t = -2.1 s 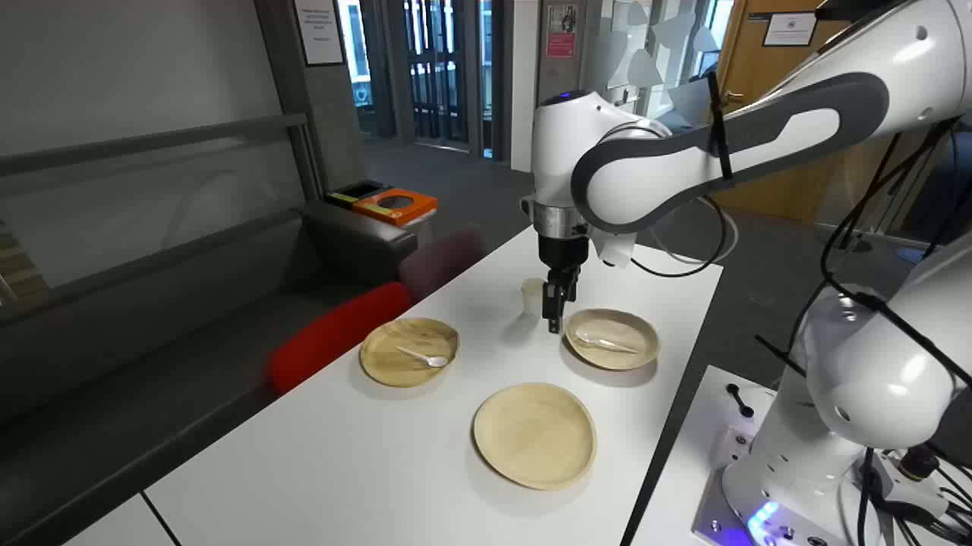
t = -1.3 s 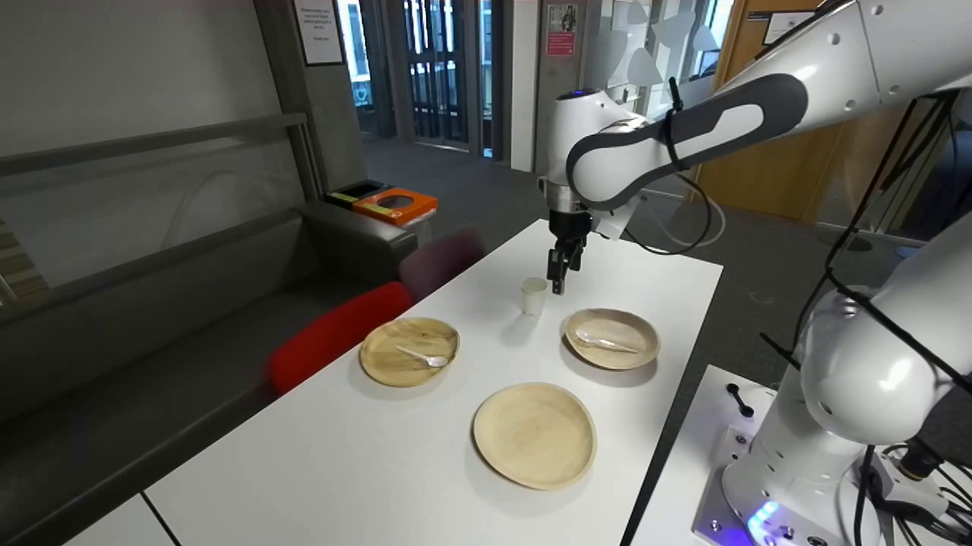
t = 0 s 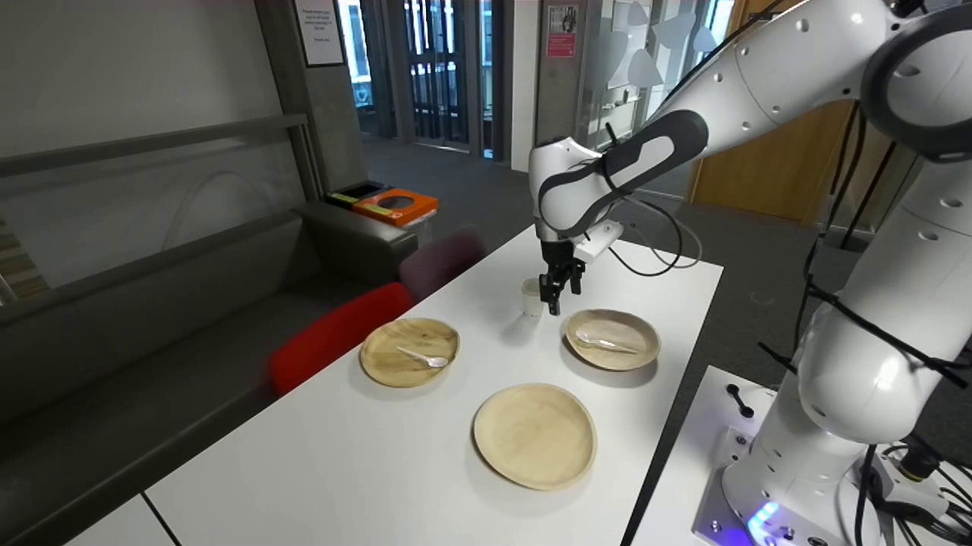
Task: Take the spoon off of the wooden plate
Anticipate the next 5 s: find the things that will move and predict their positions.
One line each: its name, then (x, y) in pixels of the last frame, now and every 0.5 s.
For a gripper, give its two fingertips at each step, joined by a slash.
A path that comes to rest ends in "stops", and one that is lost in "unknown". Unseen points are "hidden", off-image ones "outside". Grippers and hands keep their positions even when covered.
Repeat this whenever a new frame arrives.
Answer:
gripper: (575, 294)/(556, 314) (573, 294)/(556, 315) (571, 289)/(558, 310) (572, 296)/(560, 317) (587, 314)/(580, 336) (600, 324)/(595, 345) (603, 329)/(598, 350) (605, 338)/(601, 350) stops

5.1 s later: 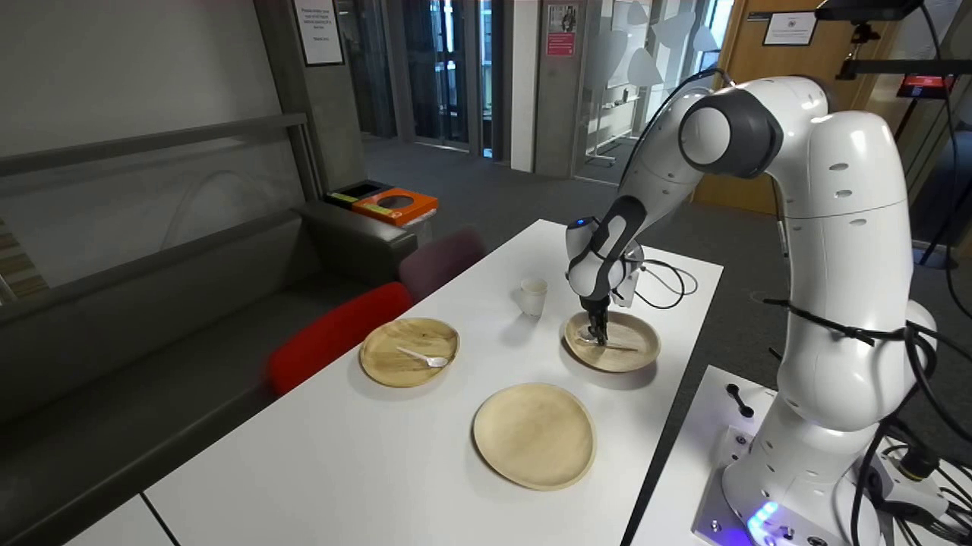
white plastic spoon: (606, 341) (606, 341) (593, 335) (578, 328) (564, 325) (548, 330) (532, 337) (520, 343) stops
gripper: (604, 340)/(603, 344) (604, 341)/(603, 344) (602, 334)/(601, 336) (586, 323)/(585, 325) (555, 322)/(554, 324) (544, 328)/(543, 330) (533, 339)/(531, 341) (521, 343)/(520, 345) (516, 346)/(515, 348) stops

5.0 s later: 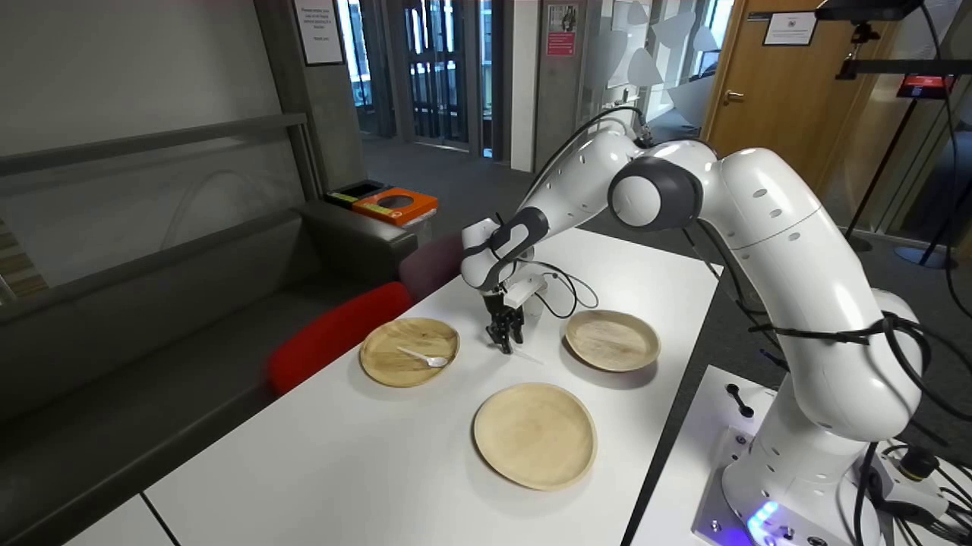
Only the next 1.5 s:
gripper: (521, 343)/(511, 353) (529, 324)/(512, 342) (554, 305)/(538, 324) (589, 287)/(574, 309)

